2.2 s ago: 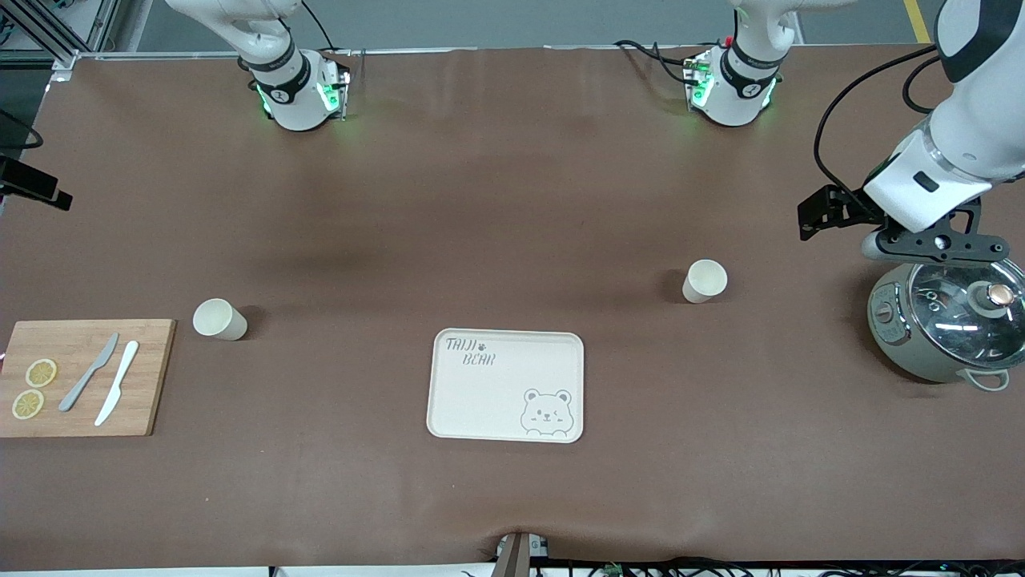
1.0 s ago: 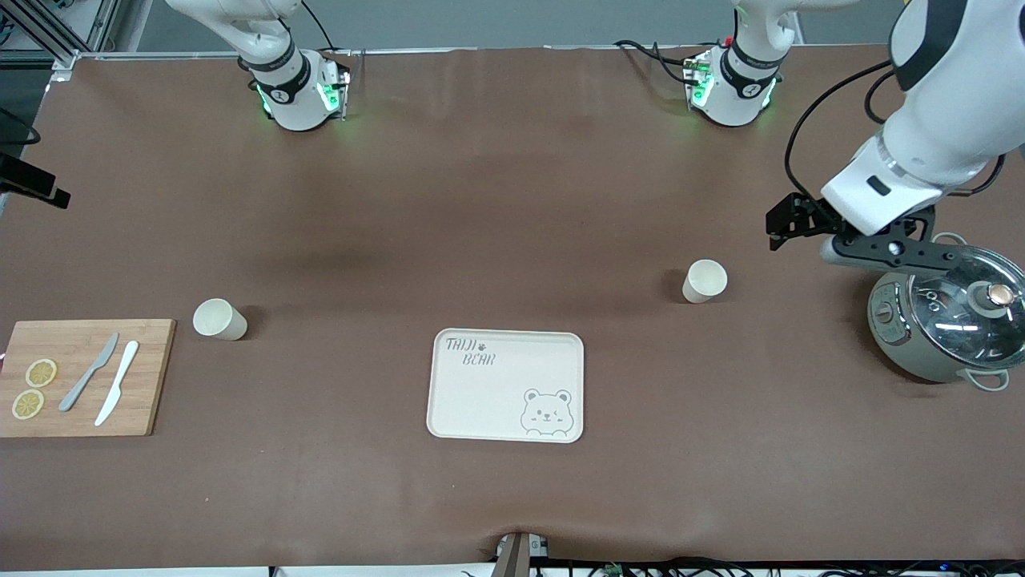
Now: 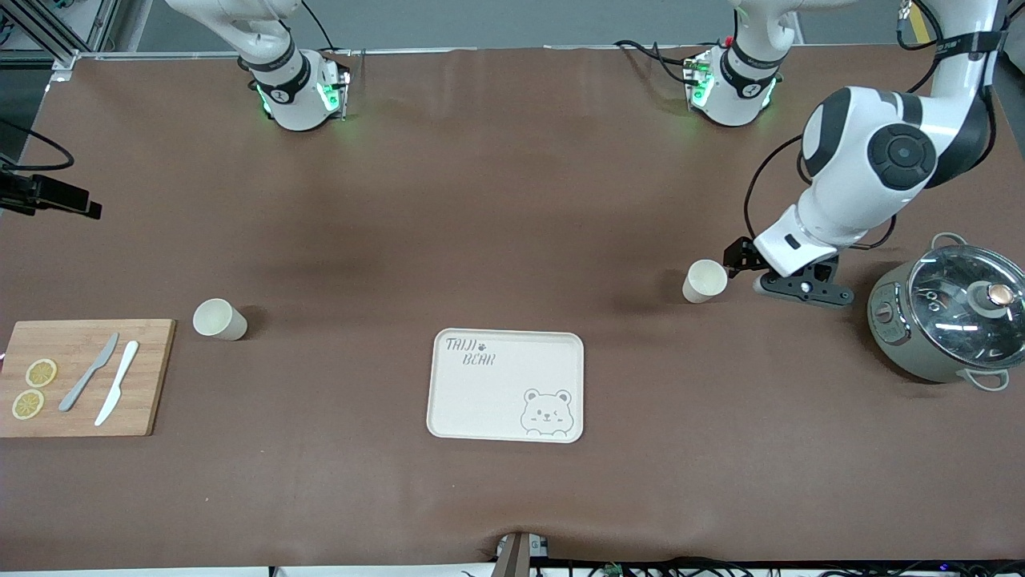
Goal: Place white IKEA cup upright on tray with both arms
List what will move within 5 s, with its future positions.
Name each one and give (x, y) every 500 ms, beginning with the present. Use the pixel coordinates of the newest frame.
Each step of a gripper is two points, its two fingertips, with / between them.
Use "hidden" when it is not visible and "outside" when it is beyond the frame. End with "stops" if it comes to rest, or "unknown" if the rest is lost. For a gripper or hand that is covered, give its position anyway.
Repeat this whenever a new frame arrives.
white cup: (705, 280) (705, 280) (705, 280) (705, 280) (705, 280) (705, 280) (705, 280) (704, 281) (702, 287) (693, 302) (663, 319)
robot's left gripper: (732, 274)/(783, 284) (719, 274)/(766, 283) (705, 281)/(749, 290) (696, 288)/(738, 296) (704, 288)/(746, 296) (703, 287)/(744, 295) (703, 287)/(739, 294) (712, 291)/(718, 292) (714, 294)/(716, 295) (707, 310)/(709, 310) (678, 324)/(680, 325)
robot's right gripper: (38, 209)/(98, 212) (63, 216)/(120, 220) (89, 226)/(144, 230) (97, 239)/(149, 246) (116, 249)/(164, 257) (129, 256)/(174, 265) (141, 274)/(184, 283) (152, 280)/(188, 288) (159, 293)/(192, 301) (164, 300)/(196, 308) (175, 307)/(201, 313)

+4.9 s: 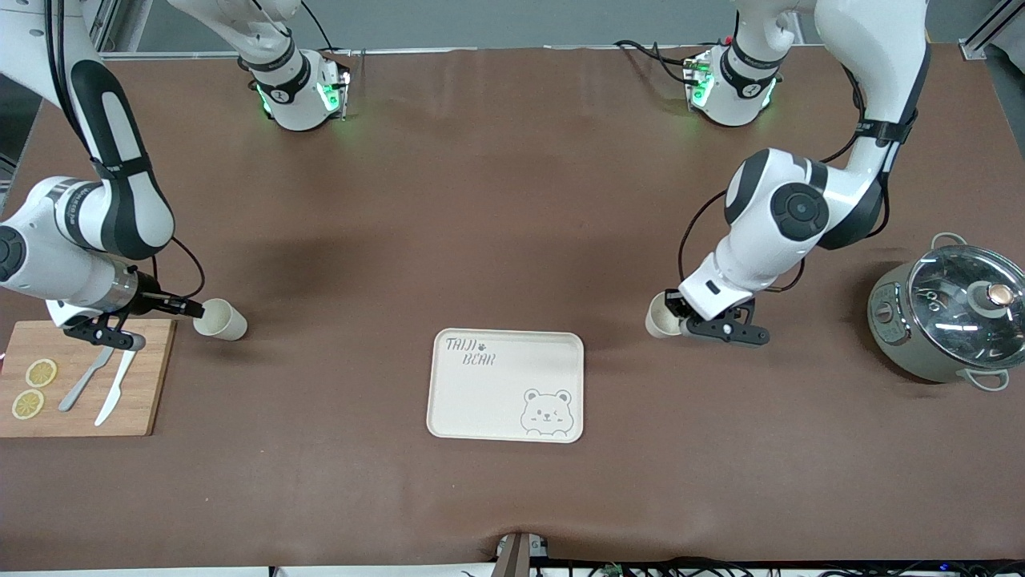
white cup: (668, 316) (636, 338) (588, 344) (558, 351) (550, 355) stops
white cup: (219, 319) (219, 319) (221, 319) (221, 319) (215, 318) (211, 315) (208, 311) (218, 311) (246, 319) (277, 330) (319, 345)
robot's left gripper: (682, 321)/(684, 322) (650, 346)/(651, 347) (600, 351)/(601, 352) (568, 355)/(570, 355) (561, 360)/(562, 360) (562, 362)/(563, 362) (565, 365)/(567, 365) (558, 366)/(578, 368) (550, 366)/(593, 370) (552, 367)/(597, 371) (566, 354)/(614, 357)
robot's right gripper: (172, 306)/(200, 312) (189, 312)/(210, 318) (202, 315)/(208, 317) (204, 316)/(205, 317) (198, 315)/(199, 316) (182, 308)/(184, 308) (179, 304)/(180, 304) (198, 305)/(200, 306) (228, 310)/(229, 311) (263, 317)/(264, 317) (301, 332)/(302, 333)

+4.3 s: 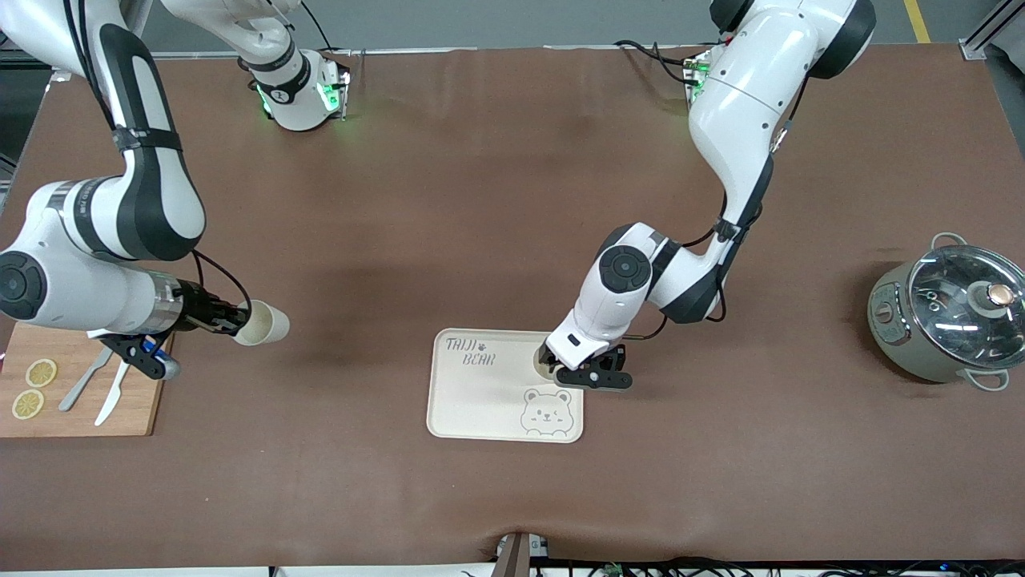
white cup: (259, 324) (301, 338) (344, 353) (384, 365) (421, 365) (453, 362) stops
robot's left gripper: (551, 368)/(595, 372) (558, 361)/(604, 365) (592, 339)/(644, 343) (695, 329)/(754, 337) (773, 316)/(835, 327) (825, 284)/(892, 294) (826, 259)/(893, 269) (803, 239)/(866, 248) (792, 230)/(855, 235) (798, 230)/(861, 235) (802, 227)/(867, 232)
robot's right gripper: (243, 313)/(245, 314) (281, 322)/(282, 323) (333, 339)/(334, 341) (377, 350)/(378, 351) (419, 350)/(419, 351) (448, 345)/(449, 347) (452, 350)/(453, 352) (449, 353)/(450, 355) (440, 339)/(454, 369) (433, 327)/(452, 368) (381, 309)/(402, 355)

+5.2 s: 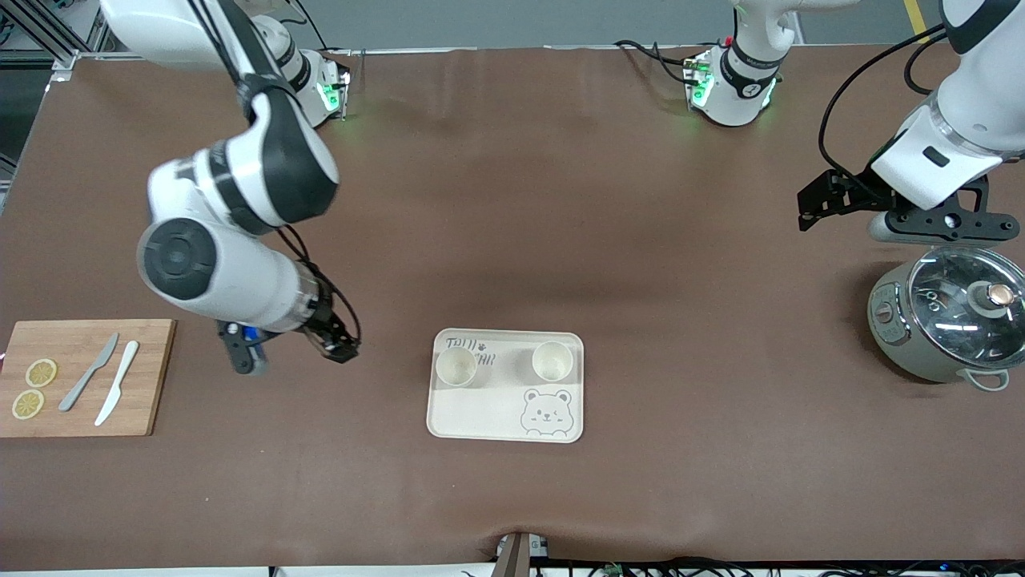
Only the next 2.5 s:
robot's right gripper: (333, 294)/(356, 343) (253, 274)/(285, 320) (199, 260)/(238, 300) (125, 244)/(181, 263) (74, 214)/(139, 217) (57, 199)/(127, 188)

